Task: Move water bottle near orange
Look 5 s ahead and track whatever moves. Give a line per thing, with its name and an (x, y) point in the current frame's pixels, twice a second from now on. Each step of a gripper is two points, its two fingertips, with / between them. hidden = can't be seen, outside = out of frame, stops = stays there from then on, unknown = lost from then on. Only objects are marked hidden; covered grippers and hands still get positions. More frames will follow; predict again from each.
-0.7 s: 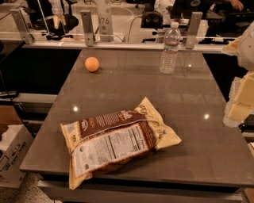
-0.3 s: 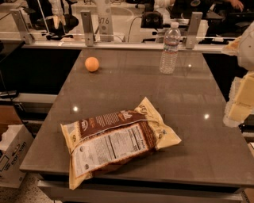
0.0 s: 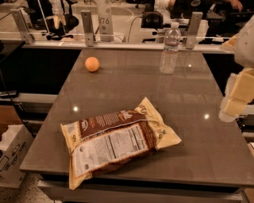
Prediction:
clear plastic water bottle: (170, 49) (170, 49) (170, 49) (170, 49) (170, 49) (170, 49) (170, 49) (170, 49) (169, 49) (163, 47) (150, 43)
robot gripper: (225, 119)/(221, 48) (214, 103)/(218, 41) (205, 90)/(214, 36) (196, 78)/(210, 33) (187, 66)/(206, 30) (178, 62)/(198, 30) (169, 59)/(191, 31) (162, 57)/(183, 31) (160, 54)/(174, 37) (156, 50)/(164, 41) (142, 45)/(151, 36)

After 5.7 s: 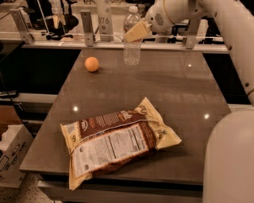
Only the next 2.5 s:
clear plastic water bottle: (133, 37) (123, 42) (114, 47) (107, 52) (104, 53) (102, 53)
robot gripper: (125, 39)/(133, 31) (116, 44)/(124, 35) (106, 49)/(115, 40) (98, 54)/(107, 44) (96, 54)/(104, 45) (94, 54)/(103, 44)

